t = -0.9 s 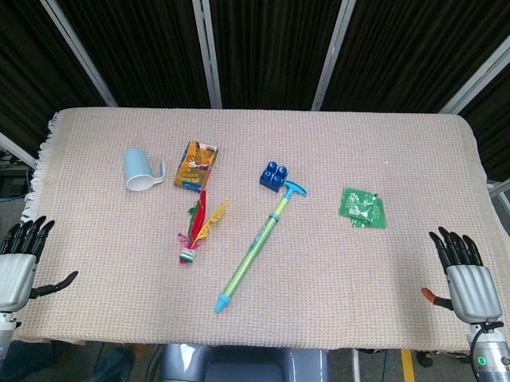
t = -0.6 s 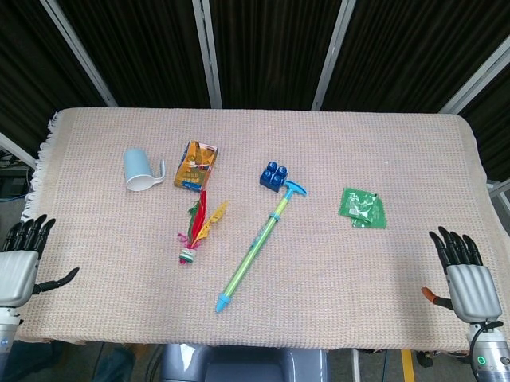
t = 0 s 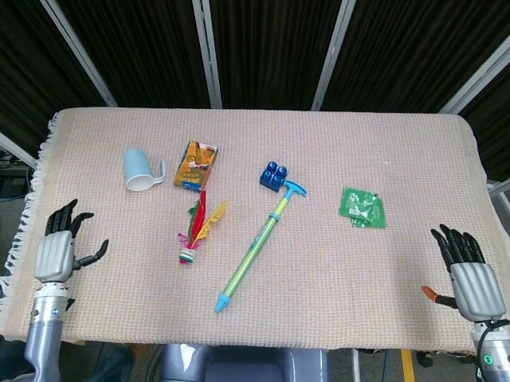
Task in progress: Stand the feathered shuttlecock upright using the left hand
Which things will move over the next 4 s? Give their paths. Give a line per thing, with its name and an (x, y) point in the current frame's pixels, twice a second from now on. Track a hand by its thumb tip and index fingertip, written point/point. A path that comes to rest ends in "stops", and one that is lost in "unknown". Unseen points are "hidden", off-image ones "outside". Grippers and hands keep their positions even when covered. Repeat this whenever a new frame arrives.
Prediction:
multicoloured feathered shuttlecock: (197, 229) (197, 229) (197, 229) (197, 229) (200, 230) (201, 232) (190, 247) (180, 261) (175, 265)
left robot hand: (108, 240)/(93, 215) (167, 229)/(159, 217) (191, 226)/(183, 216) (194, 220)/(185, 206) (213, 219)/(203, 207) (215, 214)/(207, 208) (199, 235)/(196, 230) (191, 265)/(184, 228) (137, 275)/(119, 216)
right robot hand: (422, 287)/(432, 230) (417, 287)/(423, 230) (418, 286)/(425, 229) (418, 285)/(425, 228) (421, 284)/(428, 227) (419, 284)/(427, 227) (417, 285)/(423, 227) (414, 284)/(419, 228) (413, 286)/(419, 229)

